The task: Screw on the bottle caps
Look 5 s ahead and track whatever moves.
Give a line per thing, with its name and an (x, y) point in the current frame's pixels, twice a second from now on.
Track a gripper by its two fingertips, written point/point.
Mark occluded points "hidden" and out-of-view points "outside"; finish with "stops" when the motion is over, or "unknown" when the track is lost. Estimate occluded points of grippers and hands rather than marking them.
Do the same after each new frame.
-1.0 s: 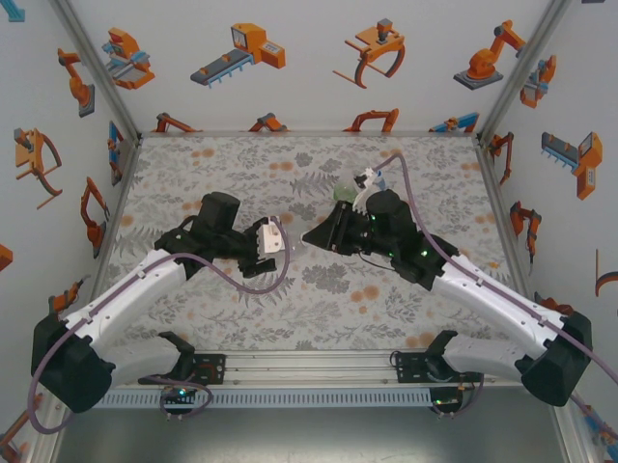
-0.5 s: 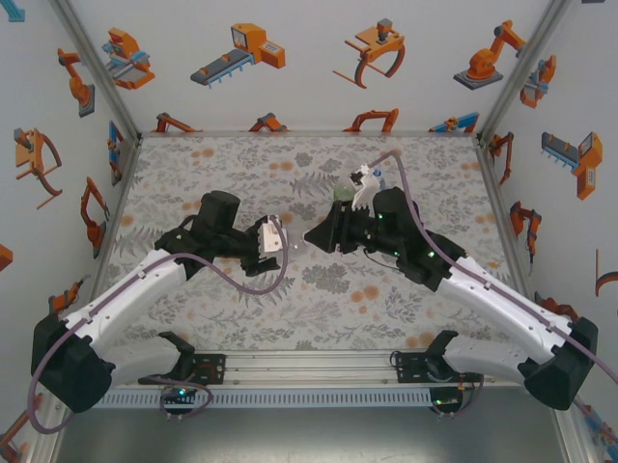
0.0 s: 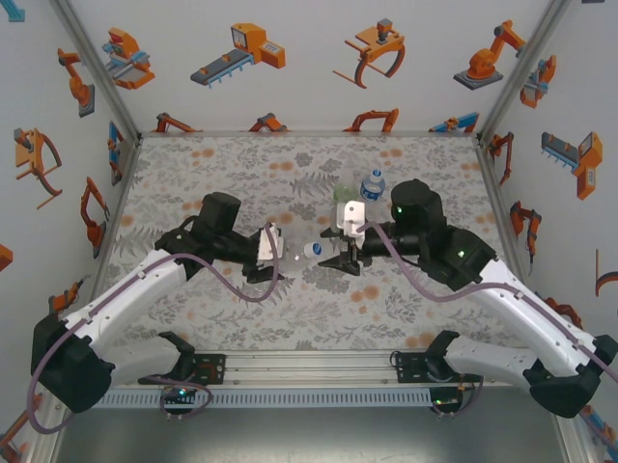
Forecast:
clear plastic bottle with cap: (288, 257) (287, 266) (284, 258) (281, 249) (282, 244) (301, 234) (321, 213) (321, 200) (321, 195) stops
robot's left gripper: (294, 251)/(292, 274) (296, 259)/(291, 282) (296, 260)/(291, 282) (289, 249)/(288, 272) (285, 239)/(287, 261) (285, 228)/(289, 266) (284, 227)/(289, 265) (284, 227)/(289, 265) (282, 226)/(288, 264) (259, 199)/(279, 230) (200, 213)/(232, 226)
robot's right gripper: (313, 257)/(314, 233) (310, 268)/(306, 245) (308, 266)/(305, 252) (302, 236)/(307, 227) (313, 216)/(320, 219) (324, 210)/(334, 212) (327, 172)/(337, 171) (314, 161)/(324, 158) (311, 165)/(330, 160) (356, 157)/(394, 151) (415, 209)/(451, 210)

